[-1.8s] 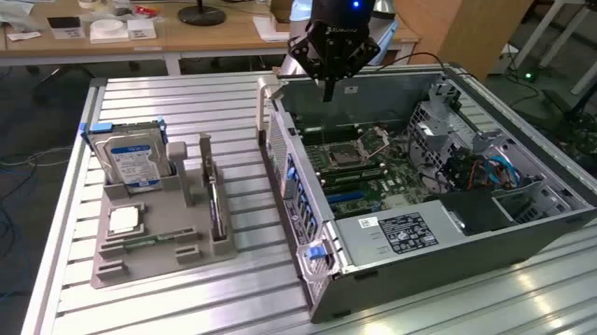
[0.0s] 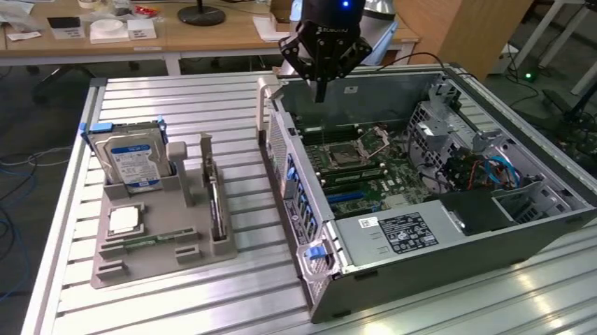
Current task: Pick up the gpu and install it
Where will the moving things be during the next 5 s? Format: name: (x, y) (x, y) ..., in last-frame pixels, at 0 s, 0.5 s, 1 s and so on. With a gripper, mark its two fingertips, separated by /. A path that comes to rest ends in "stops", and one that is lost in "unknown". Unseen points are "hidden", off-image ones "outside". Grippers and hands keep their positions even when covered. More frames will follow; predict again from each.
gripper: (317, 99)/(317, 99) (312, 99)/(312, 99) (308, 99)/(307, 99) (301, 100)/(301, 100) (295, 101)/(294, 101) (288, 102)/(288, 102) (284, 104)/(283, 104) (279, 106)/(279, 106) (274, 107)/(274, 107) (268, 108)/(268, 108) (261, 110)/(261, 110)

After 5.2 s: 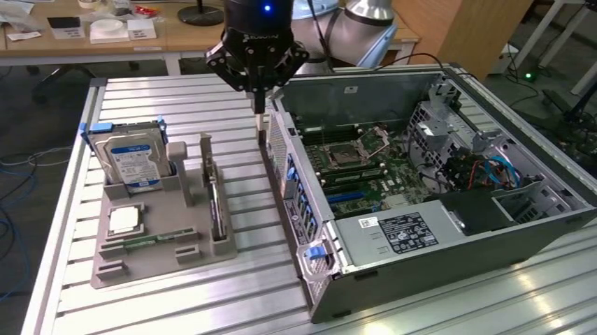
gripper: (258, 110)/(258, 110) (247, 112)/(247, 112) (231, 113)/(230, 113) (217, 114)/(217, 115) (209, 116)/(208, 116) (201, 117)/(201, 117) (192, 118)/(191, 118) (191, 118)/(190, 118) (191, 118)/(190, 118) (191, 118)/(190, 118) (198, 117)/(183, 119)

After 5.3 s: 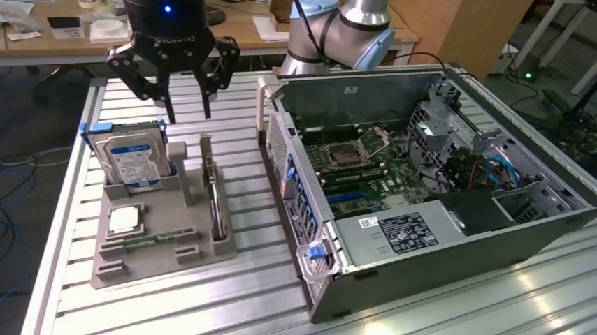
gripper: (204, 116)/(176, 120) (209, 114)/(171, 119) (213, 113)/(166, 119) (213, 116)/(167, 121) (214, 119)/(167, 124) (214, 123)/(168, 128) (214, 125)/(169, 130) (215, 128)/(170, 133) (215, 132)/(171, 138) (216, 138)/(172, 143) (217, 143)/(172, 148)

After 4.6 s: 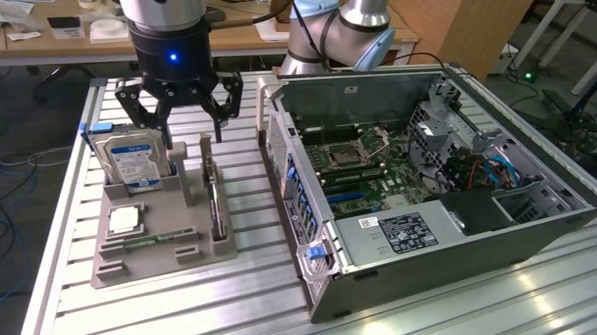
gripper: (216, 138)/(172, 144) (217, 144)/(173, 150) (217, 148)/(173, 154) (217, 152)/(174, 159) (217, 154)/(174, 161) (218, 158)/(175, 165) (218, 162)/(176, 169) (219, 166)/(177, 173) (219, 170)/(178, 177) (220, 174)/(180, 181) (224, 175)/(184, 182)

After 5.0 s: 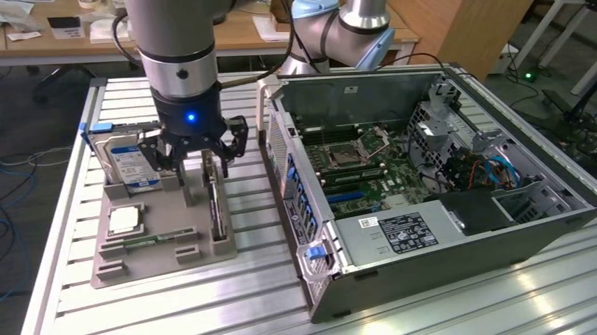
gripper: (224, 175)/(184, 182) (226, 181)/(187, 188) (224, 184)/(185, 191) (229, 184)/(191, 191) (224, 187)/(186, 194) (225, 188)/(187, 194) (226, 188)/(188, 194) (226, 188)/(188, 194) (226, 188)/(188, 194) (231, 189)/(193, 195) (231, 189)/(193, 195)

